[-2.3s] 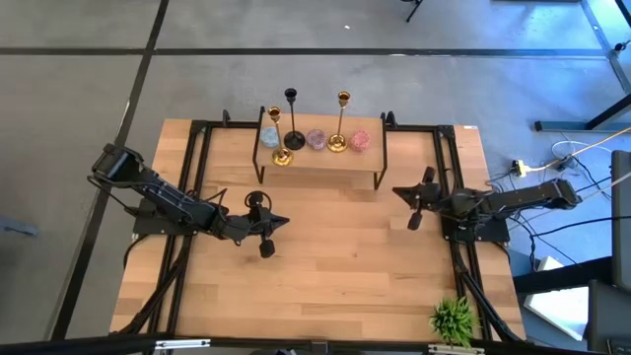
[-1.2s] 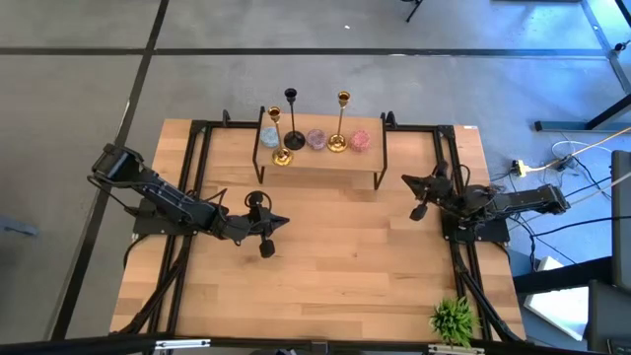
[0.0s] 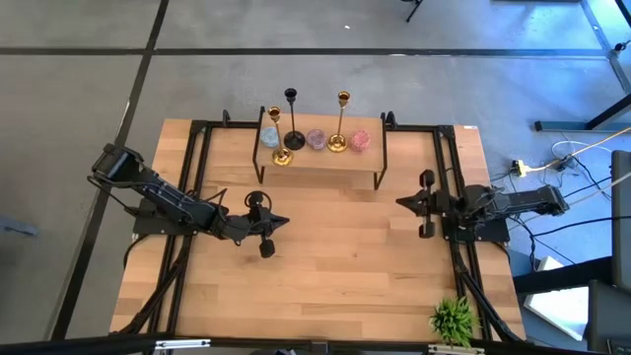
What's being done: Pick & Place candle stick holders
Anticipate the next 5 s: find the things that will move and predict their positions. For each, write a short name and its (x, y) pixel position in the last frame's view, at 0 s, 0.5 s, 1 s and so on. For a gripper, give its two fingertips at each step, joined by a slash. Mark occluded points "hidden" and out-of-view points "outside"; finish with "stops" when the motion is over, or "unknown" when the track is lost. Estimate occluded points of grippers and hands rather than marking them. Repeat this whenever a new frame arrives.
robot's left gripper: (290, 220)/(290, 220) (290, 220)/(290, 220) (290, 220)/(290, 220) (290, 219)/(290, 219) (282, 222)/(282, 222) (269, 232)/(269, 232) (263, 225)/(263, 225) (259, 217)/(259, 217) (254, 215)/(254, 215) (254, 207)/(254, 207) (255, 197)/(255, 197)
robot's right gripper: (397, 202)/(397, 201) (396, 191)/(396, 191) stops

